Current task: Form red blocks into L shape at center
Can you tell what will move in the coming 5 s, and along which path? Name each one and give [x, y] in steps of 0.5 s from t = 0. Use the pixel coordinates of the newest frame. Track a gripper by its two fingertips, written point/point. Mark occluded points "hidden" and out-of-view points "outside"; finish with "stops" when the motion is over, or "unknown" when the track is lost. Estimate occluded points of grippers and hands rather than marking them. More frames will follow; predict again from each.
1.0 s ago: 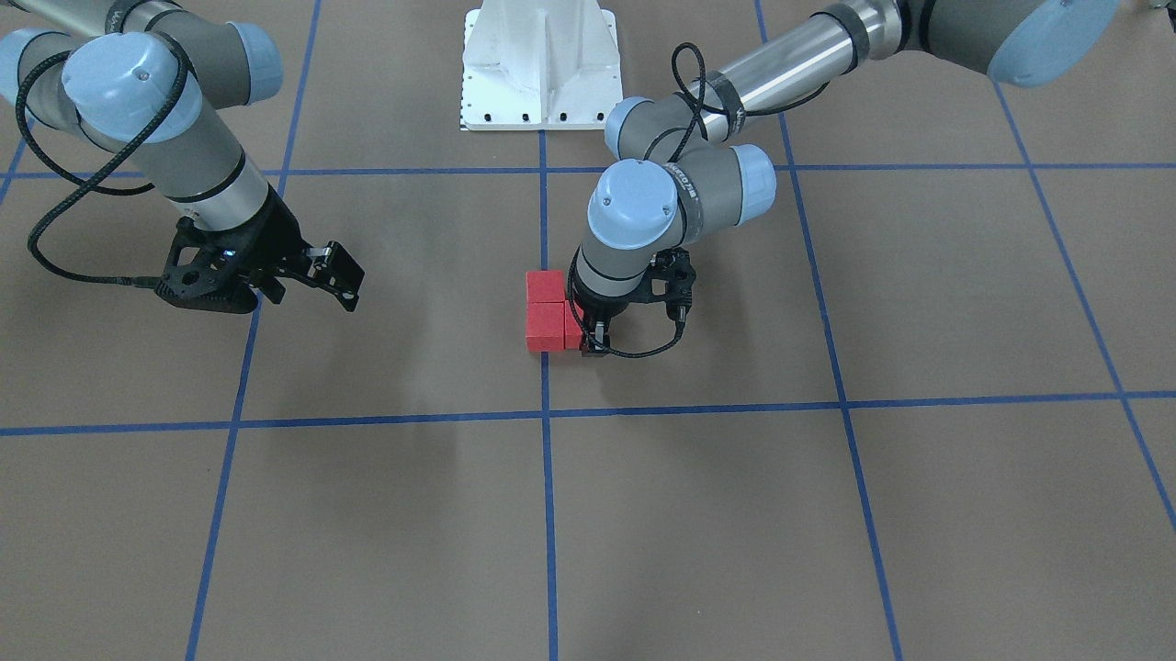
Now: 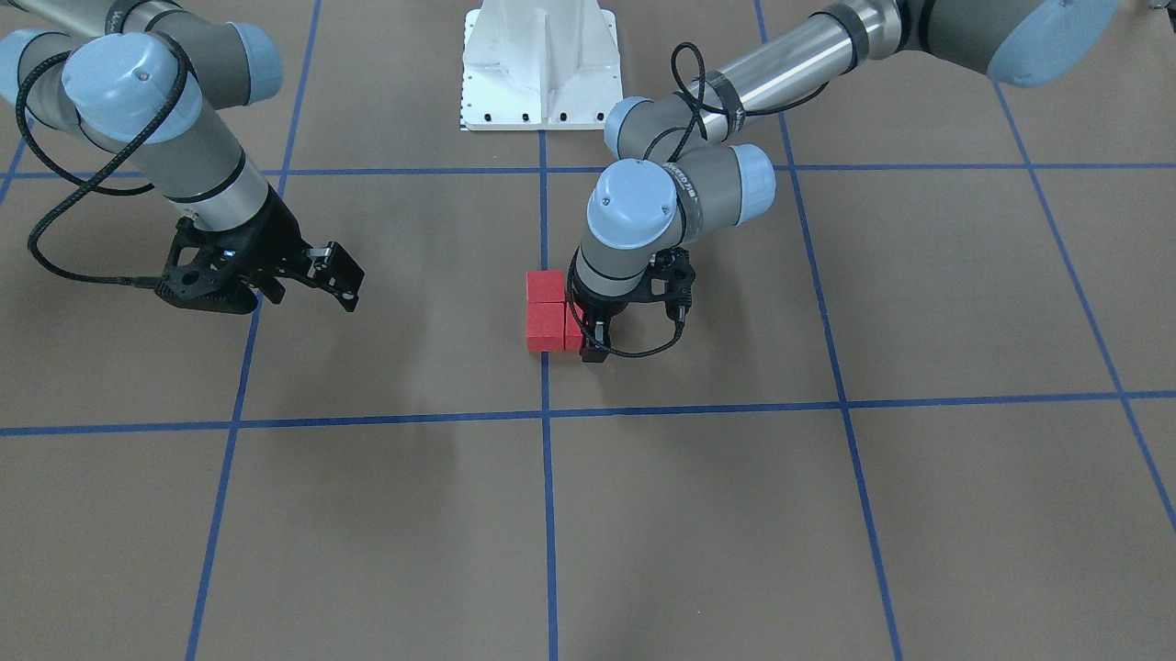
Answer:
robot's left gripper: [586, 310]/[585, 354] [582, 300]/[582, 358] [602, 278]/[601, 338] [701, 225]/[693, 281] [900, 195]/[871, 236] [1145, 198]/[1097, 216] outside/[1167, 205] outside/[1169, 204] outside/[1167, 203] outside/[1168, 199] outside
robot's right gripper: [351, 307]/[283, 302] [350, 308]/[282, 302] [350, 309]/[282, 303] [341, 312]/[272, 307] [276, 324]/[205, 318] [71, 323]/outside outside outside stops

